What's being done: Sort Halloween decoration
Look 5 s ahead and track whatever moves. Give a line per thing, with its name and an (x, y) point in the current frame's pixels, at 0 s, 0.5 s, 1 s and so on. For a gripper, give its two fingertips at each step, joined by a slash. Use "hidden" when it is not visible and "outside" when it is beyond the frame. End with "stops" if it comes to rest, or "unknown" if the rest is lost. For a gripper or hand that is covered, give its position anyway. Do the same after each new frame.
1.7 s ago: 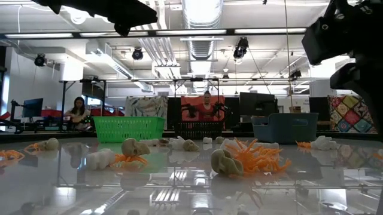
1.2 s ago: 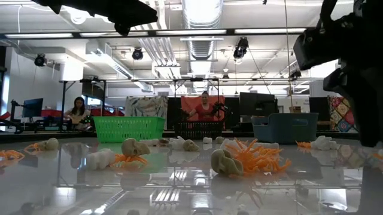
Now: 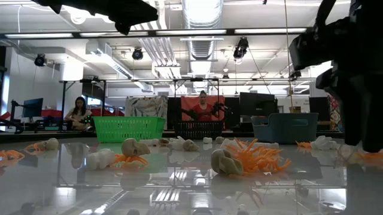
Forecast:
orange toy spider: (372, 156) (370, 156) (368, 156) (366, 156) (365, 156) (361, 155) stops
robot's left gripper: (157, 17)/(156, 13) (157, 17)/(156, 13) (157, 15)/(157, 11) (157, 15)/(157, 11) (157, 15)/(157, 11) (157, 15)/(157, 11) (158, 15)/(157, 10) (158, 13)/(158, 9) (181, 17)/(180, 12) (184, 0)/outside outside
robot's right gripper: (370, 149)/(353, 143) outside/(358, 130) outside/(360, 150) outside/(356, 154) (382, 163)/(362, 158) (376, 160)/(366, 158) (367, 140)/(359, 139) (352, 127)/(346, 128) (337, 102)/(334, 103) (325, 65)/(323, 67) (361, 78)/(361, 78)

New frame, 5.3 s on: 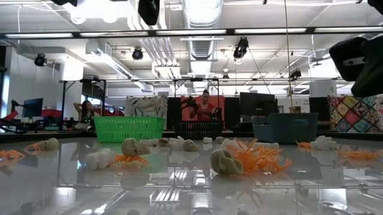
orange toy spider: (360, 155) (360, 155) (360, 155) (360, 155) (359, 155) (358, 155) (357, 156) (357, 156) (355, 146) (350, 145) (350, 157)
robot's right gripper: (360, 94)/(359, 94) (348, 124)/(347, 124) (353, 140)/(342, 137) (366, 136)/(333, 132) (377, 150)/(343, 140) (368, 159)/(343, 154) (360, 158)/(347, 155) (356, 156)/(350, 155) (350, 145)/(345, 144) (343, 133)/(343, 133) (360, 132)/(360, 132)

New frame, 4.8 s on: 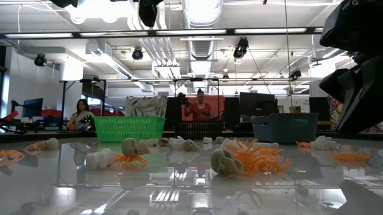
orange toy spider: (350, 157) (350, 157) (350, 157) (350, 157) (350, 157) (350, 157) (349, 157) (341, 156) (332, 154) (325, 152) (318, 144)
robot's right gripper: (343, 133)/(343, 133) (361, 114)/(361, 114) (353, 96)/(353, 96) (354, 113)/(355, 113) (327, 121)/(348, 120) (338, 142)/(363, 138) (339, 162)/(361, 159) (342, 162)/(355, 160) (345, 161)/(352, 160) (343, 159)/(345, 159) (335, 141)/(335, 141)

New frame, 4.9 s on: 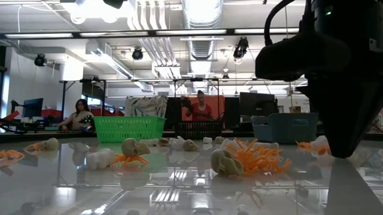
orange toy spider: (324, 149) (296, 121) (268, 93) (222, 80) (201, 93) (206, 111) hidden hidden hidden hidden hidden
robot's left gripper: outside outside outside outside outside outside (128, 4)/(127, 3) (131, 25)/(130, 24) (86, 76)/(84, 73) (66, 111)/(55, 109) (59, 132)/(48, 134)
robot's right gripper: (342, 152)/(342, 152) (300, 107)/(300, 107) (277, 93)/(277, 93) (224, 78)/(224, 78) (204, 94)/(204, 94) (210, 110)/(211, 110) (205, 102)/(210, 103) (201, 71)/(204, 74) (208, 56)/(210, 61) (213, 63)/(215, 68) (212, 62)/(214, 68)

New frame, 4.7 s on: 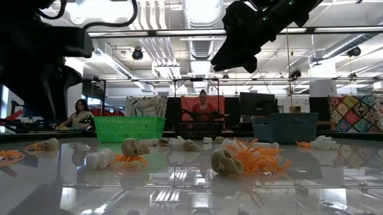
small beige skull: (51, 145) (51, 145) (51, 145) (59, 134) (80, 107) (101, 80) (113, 82) (120, 105) hidden hidden hidden
robot's left gripper: (62, 122)/(51, 122) (56, 138)/(45, 142) (53, 147)/(43, 151) (50, 148)/(47, 149) (56, 139)/(53, 140) (88, 93)/(87, 93) (127, 74)/(128, 73) (121, 109)/(122, 109) (121, 116)/(122, 116) (121, 115)/(122, 117) (130, 107)/(131, 108)
robot's right gripper: (213, 63)/(215, 68) (212, 63)/(214, 68) (212, 62)/(214, 68) (212, 63)/(214, 68) (212, 63)/(214, 68) (212, 63)/(214, 68) (212, 62)/(214, 67) (212, 62)/(214, 67) (212, 62)/(214, 68) (212, 61)/(214, 68) (212, 53)/(216, 61)

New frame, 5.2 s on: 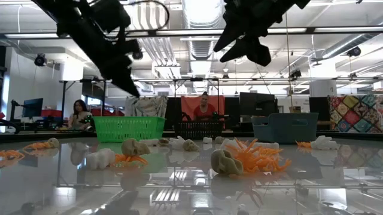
white skeleton hand: (321, 143) (321, 143) (321, 143) (321, 143) (321, 143) (320, 143) (315, 143) (307, 144) (303, 144) (297, 139) (268, 110)
robot's left gripper: (139, 93)/(140, 94) (159, 48)/(157, 45) (160, 45)/(158, 44) (161, 44)/(159, 43) (161, 45)/(159, 43) (161, 45)/(159, 43) (161, 45)/(159, 43) (161, 44)/(159, 43) (161, 44)/(159, 43) (161, 44)/(159, 43) (162, 41)/(160, 39)
robot's right gripper: (217, 51)/(222, 60) (237, 79)/(243, 85) (271, 95)/(279, 99) (302, 104)/(307, 106) (311, 118)/(319, 117) (326, 138)/(332, 135) (312, 144)/(318, 141) (309, 149)/(314, 147) (307, 149)/(312, 147) (307, 148)/(308, 147) (259, 96)/(259, 97)

